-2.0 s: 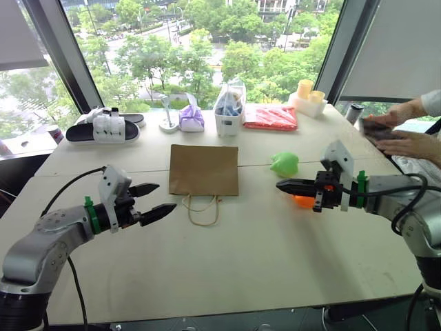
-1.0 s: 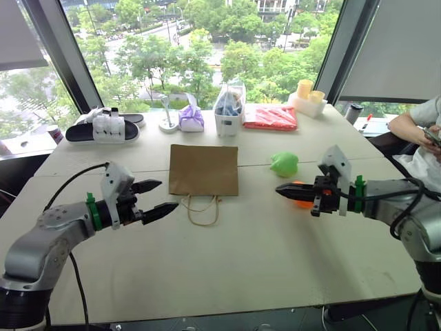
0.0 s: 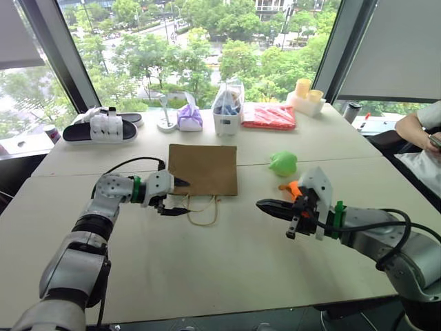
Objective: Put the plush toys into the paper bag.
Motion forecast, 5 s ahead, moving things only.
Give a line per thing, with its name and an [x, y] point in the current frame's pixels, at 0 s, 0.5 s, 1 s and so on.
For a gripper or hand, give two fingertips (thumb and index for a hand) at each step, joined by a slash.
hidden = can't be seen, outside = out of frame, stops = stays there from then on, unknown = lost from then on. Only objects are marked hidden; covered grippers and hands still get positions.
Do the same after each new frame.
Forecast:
brown paper bag: [204, 170] [206, 168] [214, 171] [214, 178] [210, 176] [208, 174] [212, 174] [212, 175] [210, 174] [212, 173] [208, 174]
orange plush toy: [302, 194] [302, 194] [299, 193] [294, 191] [293, 191] [293, 191] hidden [293, 191] [292, 186] [277, 173] [248, 165]
green plush toy: [283, 163] [283, 163] [280, 163] [275, 162] [274, 161] [274, 161] [274, 161] [274, 161] [274, 161] [274, 161] hidden
dark smartphone: [437, 142] [437, 141] [434, 143] [428, 142] stops
left gripper: [190, 185]/[191, 211] [203, 179]/[204, 185] [224, 164]/[225, 166] [228, 149]/[229, 151] [211, 123]/[212, 125] [216, 120]/[217, 122] [223, 134]/[225, 136] stops
right gripper: [256, 204]/[257, 202] [254, 200]/[255, 197] [228, 190]/[229, 188] [207, 183]/[209, 181] [205, 190]/[207, 188] [212, 186]/[214, 184] [256, 174]/[265, 165] [281, 195]/[298, 181] [281, 190]/[291, 181] [267, 178]/[277, 169] [231, 173]/[240, 164]
hand on the left: [433, 139]/[439, 151] [434, 139]/[439, 151] [430, 139]/[436, 152] [421, 138]/[428, 152] stops

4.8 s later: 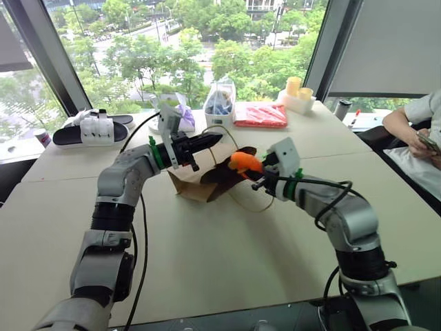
brown paper bag: [212, 173] [202, 175] [193, 177] [200, 181] [204, 186] [203, 185] [200, 185] [202, 185] [197, 186] [190, 188] [187, 189]
orange plush toy: [248, 165] hidden hidden [206, 183] [205, 189] [204, 188] [202, 189] [204, 188] hidden hidden hidden
green plush toy: hidden hidden [274, 161] [274, 161] [272, 161] [273, 162] [271, 158] [253, 158] [235, 162] [219, 167] [210, 172]
dark smartphone: [429, 143] [428, 143] [427, 143] [427, 143] [425, 142] [425, 141] [421, 139] [423, 141] [425, 142] stops
left gripper: [223, 134]/[224, 136] [225, 130]/[226, 132] [227, 128]/[229, 130] [227, 131]/[228, 133] [219, 135]/[220, 136] [214, 135]/[216, 136] [214, 134]/[216, 136] [214, 136]/[216, 138] [213, 133]/[215, 135] [212, 129]/[213, 131] [209, 125]/[211, 127]
right gripper: [240, 171]/[251, 162] [216, 175]/[224, 167] [195, 178]/[203, 170] [213, 180]/[227, 160] [252, 167]/[267, 148] [262, 165]/[275, 150] [261, 161]/[271, 151] [252, 162]/[260, 154] [232, 168]/[241, 156] [210, 174]/[221, 159] [219, 170]/[237, 152]
hand on the left: [422, 138]/[428, 152] [421, 138]/[427, 152] [420, 138]/[426, 152] [420, 138]/[426, 152] [418, 138]/[424, 152] [418, 137]/[424, 152] [413, 135]/[419, 149] [415, 137]/[422, 151] [417, 137]/[424, 152] stops
hand on the right: [436, 144]/[429, 157] [435, 144]/[428, 157] [435, 144]/[427, 157] [435, 144]/[427, 157] [433, 143]/[424, 156] [433, 143]/[424, 156] [431, 144]/[421, 154] [432, 144]/[423, 155] [433, 144]/[424, 156] stops

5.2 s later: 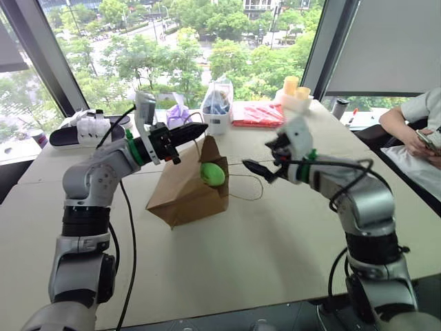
brown paper bag: [188, 188] [188, 188] [187, 187] [196, 183] [210, 179] [217, 177] [214, 177] stops
green plush toy: [212, 174] [212, 174] [207, 172] [211, 168] [216, 164] [219, 161] [215, 162] [212, 162] stops
left gripper: [207, 124]/[209, 126] [208, 124]/[209, 126] [208, 123]/[209, 126] [208, 130]/[209, 132] [208, 137]/[209, 139] [204, 142]/[205, 144] [195, 140]/[198, 141] [186, 138]/[190, 139] [176, 142]/[184, 144] [187, 168]/[200, 179] [194, 188]/[212, 205]
right gripper: [242, 161]/[265, 144] [244, 198]/[260, 195] [248, 185]/[251, 183] [250, 171]/[252, 170] [252, 156]/[254, 154] [255, 144]/[258, 142] [254, 145]/[264, 142] [254, 146]/[270, 142] [250, 150]/[270, 145] [240, 168]/[259, 160] [234, 177]/[245, 170]

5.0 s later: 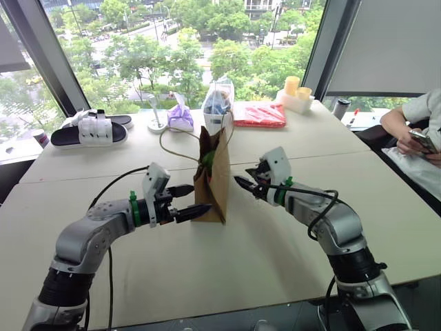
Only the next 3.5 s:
brown paper bag: [212, 177] [214, 177] [213, 177] [220, 181] [222, 187] [220, 190] [217, 190] [222, 182]
dark smartphone: [423, 142] [427, 144] [428, 145] [429, 145] [432, 145] stops
left gripper: [194, 188]/[212, 205] [200, 183]/[219, 200] [202, 182]/[220, 201] [204, 190]/[206, 192] [194, 189]/[197, 191] [189, 189]/[191, 191] [185, 187]/[187, 189] [189, 180]/[191, 182]
right gripper: [234, 177]/[245, 170] [213, 180]/[215, 178] [210, 182]/[212, 180] [227, 182]/[229, 180] [258, 181]/[260, 179] [277, 182]/[279, 180] [290, 182]/[292, 180] [285, 184]/[288, 182]
hand on the left: [415, 135]/[422, 149] [420, 139]/[427, 153] [421, 140]/[428, 154] [423, 140]/[430, 154] [426, 141]/[433, 154] stops
hand on the right: [431, 143]/[423, 156] [434, 146]/[426, 159] [435, 146]/[427, 159] [437, 146]/[429, 160] [438, 147]/[433, 161] outside outside outside

